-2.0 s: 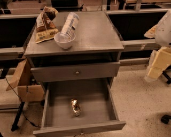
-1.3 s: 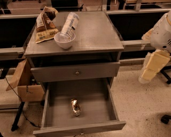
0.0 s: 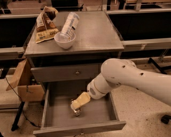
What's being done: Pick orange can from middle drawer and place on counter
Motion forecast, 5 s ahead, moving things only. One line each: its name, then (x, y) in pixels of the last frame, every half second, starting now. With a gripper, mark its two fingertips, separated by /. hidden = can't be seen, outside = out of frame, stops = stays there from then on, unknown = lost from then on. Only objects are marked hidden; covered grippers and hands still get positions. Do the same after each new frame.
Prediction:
robot gripper with yellow fingers: (73, 107)/(92, 87) (73, 106)/(92, 85) (70, 103)/(92, 85) (66, 100)/(91, 87) (63, 96)/(90, 88) (61, 100)/(88, 92) (60, 106)/(85, 98) (62, 110)/(86, 102) (64, 113)/(87, 106) (66, 114)/(85, 108) (70, 113)/(80, 110)

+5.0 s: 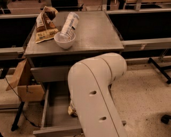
orange can: (75, 108) (76, 105) (80, 99) (82, 90) (75, 80) (53, 79) (36, 75) (37, 74) (39, 66) (39, 54) (40, 41)
robot gripper with yellow fingers: (70, 113)/(80, 110) (73, 111)/(81, 108) (76, 104)/(85, 101) (77, 96)/(87, 91) (70, 87)/(80, 81) (51, 87)/(59, 78) (35, 85)/(43, 75) (36, 84)/(44, 74) (38, 75)/(45, 66) (39, 63)/(46, 54) (40, 51)/(46, 41)

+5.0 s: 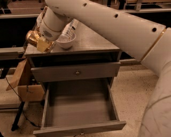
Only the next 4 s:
orange can: (40, 41) (33, 38) (29, 37) (28, 38) (31, 40) (35, 40) (37, 40) (38, 41) (39, 42)
robot gripper with yellow fingers: (40, 51)/(46, 41) (33, 47)/(39, 38) (29, 46)/(35, 37) (28, 46)/(34, 37) (31, 47)/(36, 39) (35, 46)/(40, 39) (37, 46)/(42, 39) (38, 47)/(43, 40) (38, 48)/(44, 41)

